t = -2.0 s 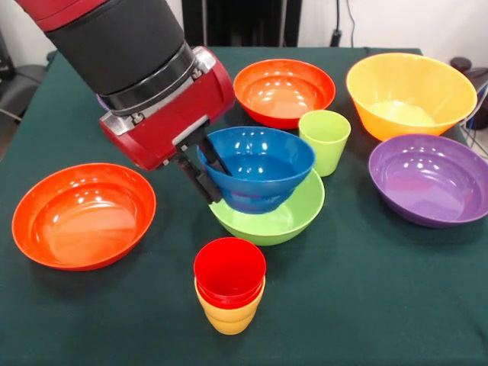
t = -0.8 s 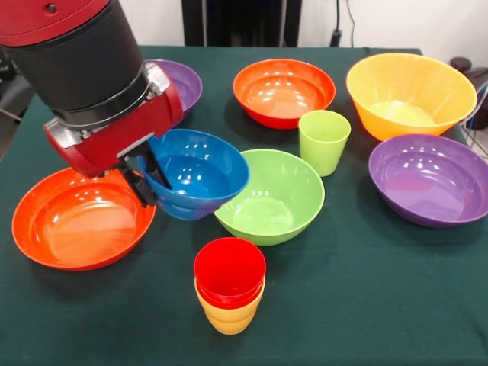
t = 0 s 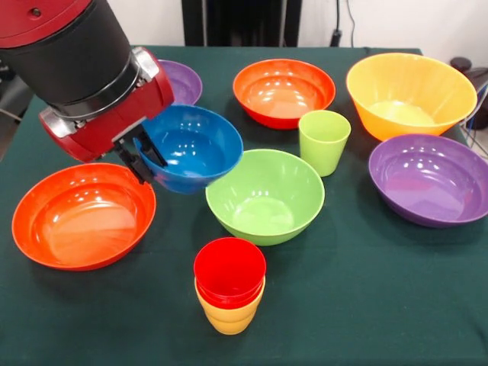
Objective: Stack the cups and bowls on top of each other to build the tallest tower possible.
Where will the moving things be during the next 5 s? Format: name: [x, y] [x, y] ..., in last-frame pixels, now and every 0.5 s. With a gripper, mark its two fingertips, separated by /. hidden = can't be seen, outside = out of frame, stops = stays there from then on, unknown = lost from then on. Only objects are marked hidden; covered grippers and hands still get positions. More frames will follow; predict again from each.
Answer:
blue bowl: [188, 149] [191, 137] [210, 156] [230, 180] [233, 191] [239, 178] [249, 168] [280, 163] [297, 172] [300, 194] [292, 210]
gripper: [160, 176]/[160, 176] [161, 163]/[161, 163] [181, 181]/[181, 181] [202, 210]/[202, 210] [202, 222]/[202, 222] [203, 211]/[203, 211] [212, 202]/[212, 202] [241, 199]/[241, 199] [262, 204]/[262, 204] [266, 231]/[266, 231] [259, 248]/[259, 248]

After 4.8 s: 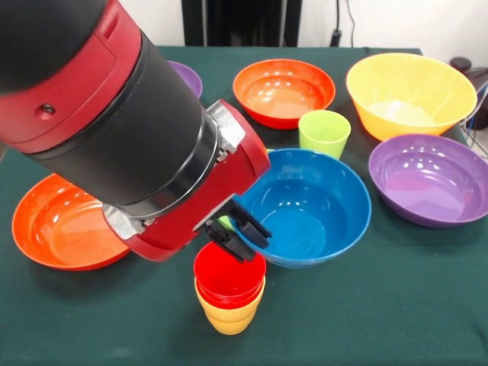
blue bowl: [298, 208] [282, 213] [256, 216] [236, 217] [234, 219] [242, 222] [246, 223] [234, 223] [227, 224] [234, 226] [242, 230]
gripper: [262, 245]/[262, 245] [247, 250]/[247, 250] [222, 254]/[222, 254] [201, 254]/[201, 254] [200, 255]/[200, 255] [212, 259]/[212, 259] [217, 261]/[217, 261] [201, 260]/[201, 260] [198, 261]/[198, 261] [207, 265]/[207, 265] [219, 267]/[219, 267]

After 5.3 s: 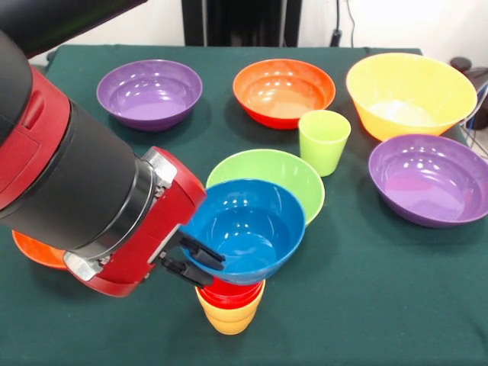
blue bowl: [242, 232] [236, 249] [233, 255] [226, 254] [213, 251] [198, 244] [192, 227] [197, 214] [207, 207] [238, 207] [283, 209]
gripper: [218, 269]/[218, 269] [210, 287]/[210, 287] [207, 291]/[207, 291] [199, 291]/[199, 291] [187, 288]/[187, 288] [173, 277]/[173, 277] [172, 258]/[172, 258] [182, 244]/[182, 244] [193, 238]/[193, 238] [232, 240]/[232, 240] [276, 241]/[276, 241]

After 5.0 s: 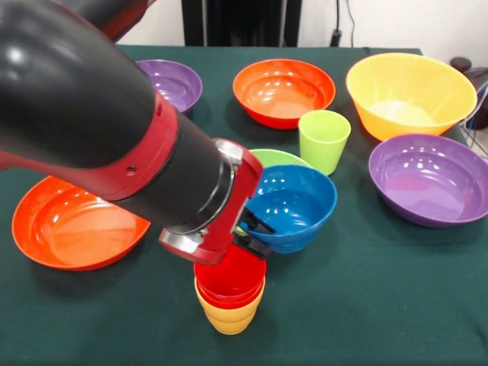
blue bowl: [284, 208] [274, 219] [248, 233] [236, 233] [223, 243] [222, 249] [225, 249] [233, 243] [233, 244] [227, 249] [228, 249]
gripper: [272, 241]/[272, 241] [257, 252]/[257, 252] [227, 265]/[227, 265] [217, 265]/[217, 265] [202, 275]/[202, 275] [199, 281]/[199, 281] [203, 281]/[203, 281] [212, 276]/[212, 276] [221, 268]/[213, 280] [227, 265]/[201, 300] [225, 271]/[199, 306]

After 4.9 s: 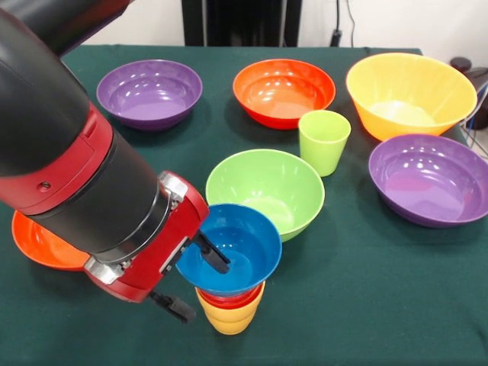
gripper: [225, 270]/[199, 305] [226, 268]/[199, 304] [212, 237]/[183, 277] [190, 195]/[153, 237] [174, 145]/[124, 190] [187, 5]/[136, 48] outside outside/[131, 11] outside/[181, 26] [214, 27]/[166, 51] [171, 78]/[119, 99]

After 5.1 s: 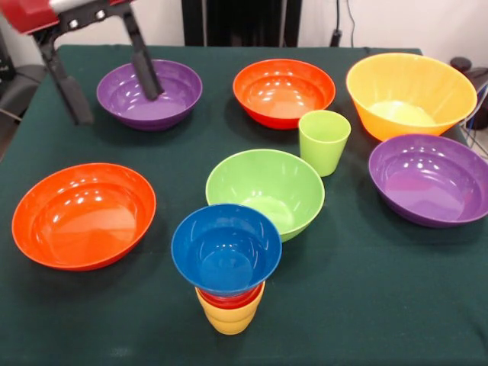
gripper: [157, 89]/[105, 109] [157, 119]/[110, 134] [224, 119]/[180, 132] [279, 136]/[236, 148] [271, 156]/[229, 166] [241, 169]/[203, 176] [219, 173]/[182, 179] [210, 179]/[174, 183] [231, 188]/[196, 193] [260, 191]/[225, 197] [260, 193]/[225, 198]

